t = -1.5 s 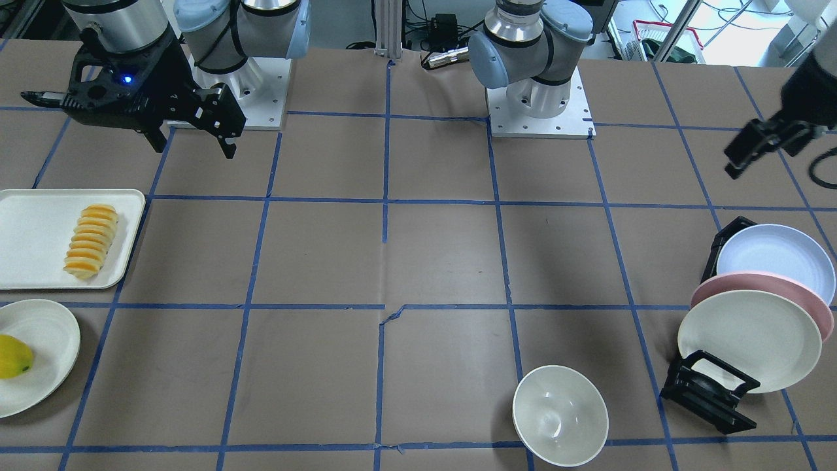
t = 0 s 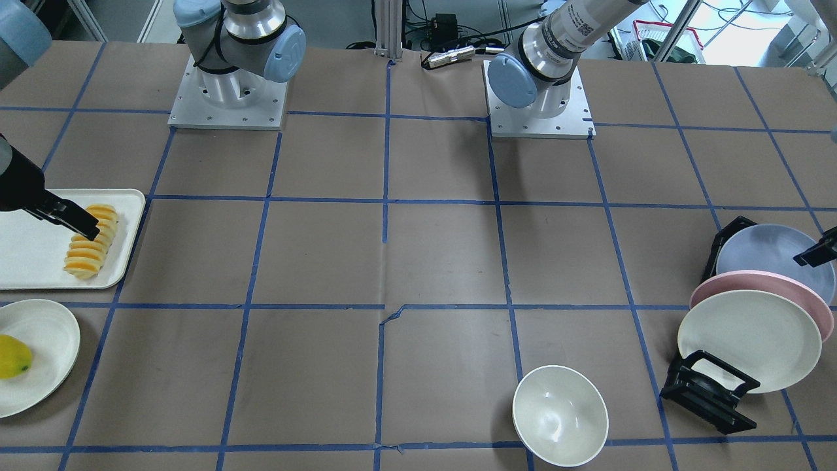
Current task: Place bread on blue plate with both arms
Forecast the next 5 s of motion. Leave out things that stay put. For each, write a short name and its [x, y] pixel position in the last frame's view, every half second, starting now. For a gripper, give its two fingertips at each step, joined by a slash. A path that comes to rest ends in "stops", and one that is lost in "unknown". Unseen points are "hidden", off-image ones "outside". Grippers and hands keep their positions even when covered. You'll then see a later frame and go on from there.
ridged yellow bread: [90, 241] [90, 241] [90, 241] [90, 241] [93, 236] [97, 230] [85, 223] [89, 219] [129, 227] [175, 235] [232, 246]
blue plate: [776, 264] [776, 264] [775, 264] [774, 263] [778, 245] [782, 226] [707, 208] [618, 208] [503, 245] [423, 271] [408, 275]
robot's left gripper: [827, 238]/[799, 262] [822, 242]/[801, 259] [813, 246]/[804, 254] [811, 247]/[811, 247] [817, 239]/[817, 239] [830, 200]/[830, 200] [783, 162]/[783, 162] [658, 180]/[658, 180] [529, 231]/[529, 231] [456, 257]/[456, 257] [434, 261]/[434, 261]
robot's right gripper: [95, 235]/[48, 215] [100, 250]/[52, 236] [98, 254]/[50, 246] [100, 251]/[53, 247] [104, 251]/[59, 247] [103, 238]/[84, 236] [84, 223]/[75, 222] [86, 227]/[80, 227] [120, 233]/[114, 233] [184, 242]/[178, 241] [226, 247]/[220, 247]

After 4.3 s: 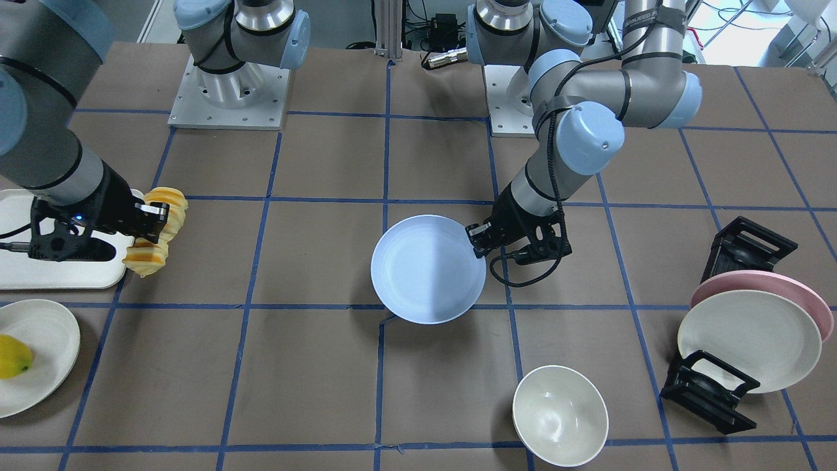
ridged yellow bread: [156, 232] [212, 242] [269, 253] [322, 263] [358, 269] [386, 273] stops
blue plate: [428, 270] [413, 274] [399, 278] [387, 281] stops
robot's left gripper: [478, 253]/[478, 253] [435, 259]/[435, 259] [449, 268]/[432, 269] [507, 238]/[459, 242] [573, 184]/[515, 183] [591, 167]/[527, 161] [604, 164]/[538, 159] stops
robot's right gripper: [158, 238]/[152, 238] [215, 244]/[209, 244] [256, 256]/[250, 256] [331, 268]/[325, 268] [381, 272]/[376, 272] [392, 275]/[387, 274] [393, 270]/[388, 270] [403, 276]/[382, 276] [415, 276]/[370, 275] [347, 262]/[295, 254] [245, 236]/[189, 220]

